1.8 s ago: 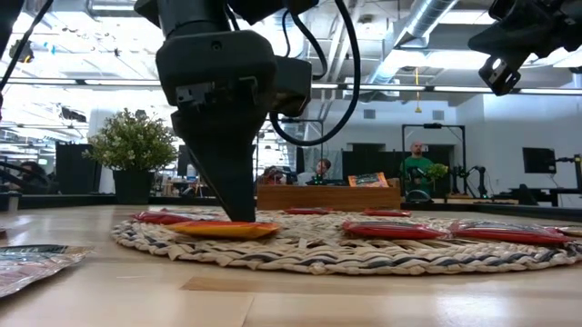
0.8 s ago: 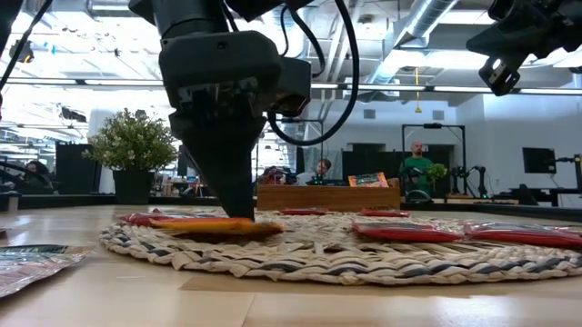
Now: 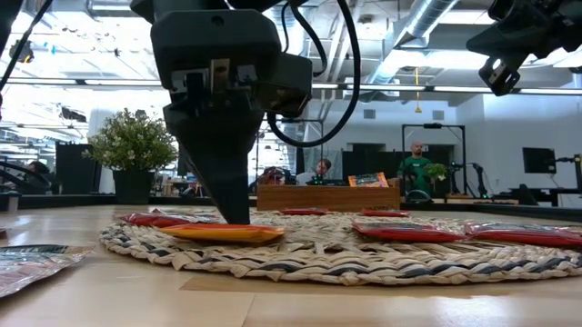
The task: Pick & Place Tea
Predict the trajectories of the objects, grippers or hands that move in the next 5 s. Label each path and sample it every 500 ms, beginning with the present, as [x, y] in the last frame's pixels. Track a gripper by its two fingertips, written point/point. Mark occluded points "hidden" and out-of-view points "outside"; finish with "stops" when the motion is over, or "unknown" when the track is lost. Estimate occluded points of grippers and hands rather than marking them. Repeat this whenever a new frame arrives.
orange tea packet: [223, 233] [245, 223] [267, 214] [289, 204] [293, 179] [313, 139] [358, 76] [372, 60] [360, 67] [332, 159] [318, 218]
robot's left gripper: [244, 227]/[244, 227] [252, 225]/[252, 225] [275, 193]/[275, 193] [281, 166]/[281, 166] [289, 134]/[289, 134] [308, 93]/[308, 93] [347, 38]/[347, 38] [363, 21]/[363, 21] [362, 26]/[362, 26] [362, 28]/[362, 28] [296, 77]/[296, 77]
robot's right gripper: [467, 47]/[467, 47] [467, 47]/[467, 47] [467, 47]/[467, 47] [467, 47]/[467, 47] [473, 42]/[473, 42] [472, 22]/[472, 22] [432, 29]/[422, 47] [401, 24]/[387, 51] [387, 25]/[375, 49] [394, 24]/[380, 51] [397, 96]/[386, 115]

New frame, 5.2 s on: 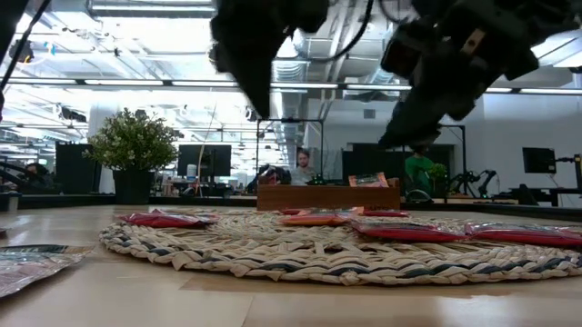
orange tea packet: [318, 218] [318, 218] [320, 217] [328, 215] [337, 213] [344, 195] [348, 143] [368, 157] [368, 171] [369, 175] [370, 179]
red tea packet: [384, 213] [384, 213] [385, 213] [392, 214] [398, 214] stops
red tea packet: [305, 212] [305, 212] [306, 212] [312, 212] [319, 212] stops
round woven placemat: [355, 245] [355, 245] [356, 245] [364, 245] [373, 244] stops
robot's left gripper: [264, 120]/[264, 120] [208, 107]/[208, 107] [168, 95]/[168, 95] [155, 85]/[155, 85] [157, 85]/[157, 85] [158, 83]/[158, 83] stops
robot's right gripper: [388, 130]/[379, 145] [359, 171]/[354, 179] [337, 198]/[336, 204] [345, 218]/[346, 221] [352, 222]/[352, 222] [348, 202]/[348, 202] [351, 125]/[351, 125] [370, 145]/[370, 145] [369, 155]/[369, 155] [370, 157]/[370, 157] [372, 165]/[372, 165]

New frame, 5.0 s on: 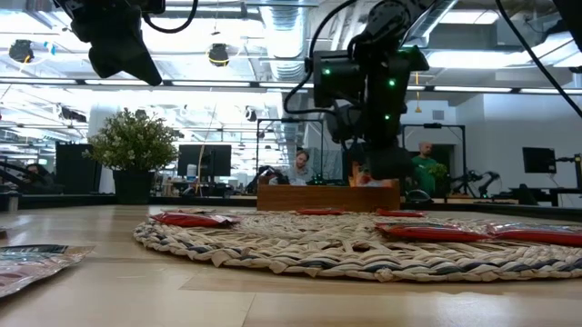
robot's right gripper: [372, 165]/[372, 165] [372, 167]/[372, 167] [370, 170]/[370, 170] [368, 172]/[368, 169] [366, 155]/[363, 141] [381, 94]/[381, 81] [430, 92]/[426, 89] [425, 158]/[426, 153] [416, 186]/[419, 185] [415, 189]/[419, 190] [412, 213]/[416, 211]

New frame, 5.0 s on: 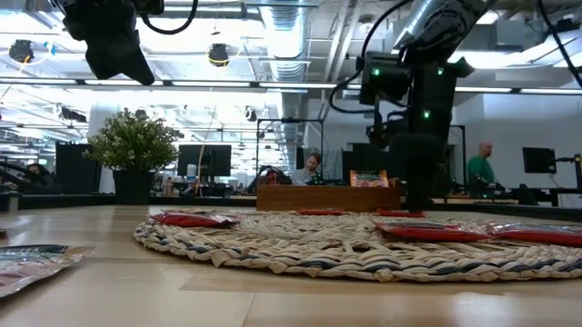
red tea packet: [401, 214] [401, 213] [409, 191] [404, 164] [347, 116] [325, 153] [327, 170] [329, 174] [330, 181] [330, 187] [330, 187]
robot's right gripper: [412, 213]/[416, 211] [412, 222]/[415, 219] [420, 220]/[420, 219] [415, 165]/[415, 165] [345, 104]/[345, 104] [331, 147]/[331, 146] [332, 170]/[332, 169] [335, 173]/[335, 171] [334, 175]/[335, 168] [345, 153]/[344, 144] [334, 134]/[332, 132]

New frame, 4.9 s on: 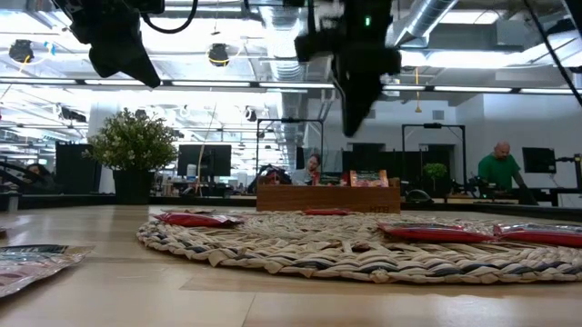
red tea packet: [326, 212] [326, 212] [326, 212] [326, 212] [332, 212] [334, 213] [336, 213] [339, 213] [340, 213] [347, 213] [348, 207]
robot's right gripper: [349, 138]/[346, 135] [326, 161]/[326, 158] [320, 181]/[322, 180] [326, 192]/[328, 191] [328, 210]/[329, 207] [329, 209]/[330, 208] [330, 209]/[330, 210] [332, 191]/[330, 193] [343, 204]/[341, 203] [359, 220]/[357, 218] [351, 204]/[351, 204]

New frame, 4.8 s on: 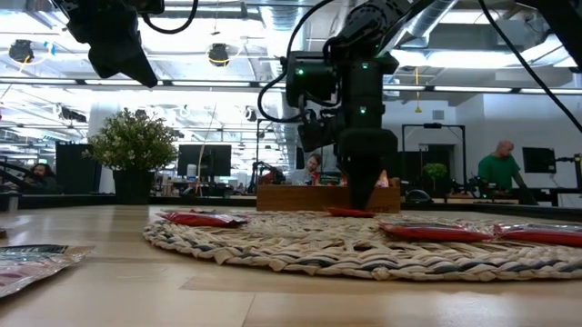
red tea packet: [351, 213] [343, 198] [335, 184] [327, 170] [330, 175] [331, 179] [331, 181] [330, 187] stops
robot's right gripper: [356, 217]/[355, 216] [340, 164]/[340, 164] [325, 141]/[325, 141] [333, 161]/[333, 161] [337, 170]/[337, 170] [335, 169]/[335, 169] [333, 170]/[332, 168] [335, 145]/[331, 133] [417, 116]/[411, 115] [472, 85]/[466, 97] [528, 162]/[509, 168]

